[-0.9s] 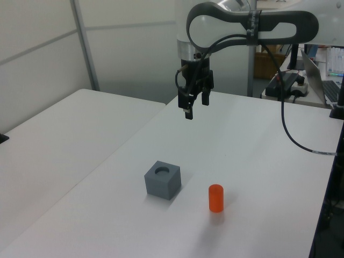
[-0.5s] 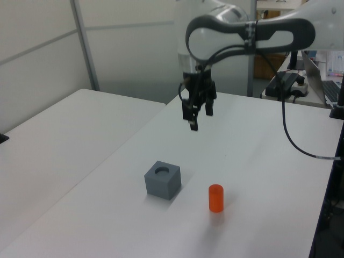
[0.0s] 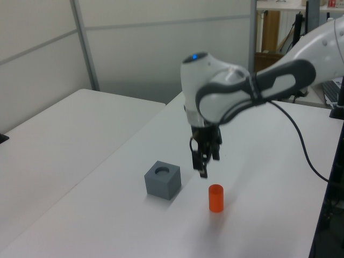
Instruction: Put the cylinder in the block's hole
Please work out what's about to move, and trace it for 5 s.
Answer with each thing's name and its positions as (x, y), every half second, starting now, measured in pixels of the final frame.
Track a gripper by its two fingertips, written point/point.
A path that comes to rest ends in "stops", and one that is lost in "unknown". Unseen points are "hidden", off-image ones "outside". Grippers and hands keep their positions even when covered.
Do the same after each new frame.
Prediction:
orange cylinder: (216, 198) (216, 198) (216, 198) (216, 198) (215, 191) (207, 171) (185, 162) (168, 160) (162, 162) (162, 164) (162, 165)
gripper: (216, 159)/(204, 175) (221, 174)/(212, 192) (216, 178)/(207, 196) (219, 179)/(210, 199) (218, 186)/(213, 197) (214, 173)/(210, 184) (185, 149)/(180, 158) (167, 151)/(162, 160) (163, 153)/(158, 162) (164, 155)/(158, 165) (169, 149)/(158, 165)

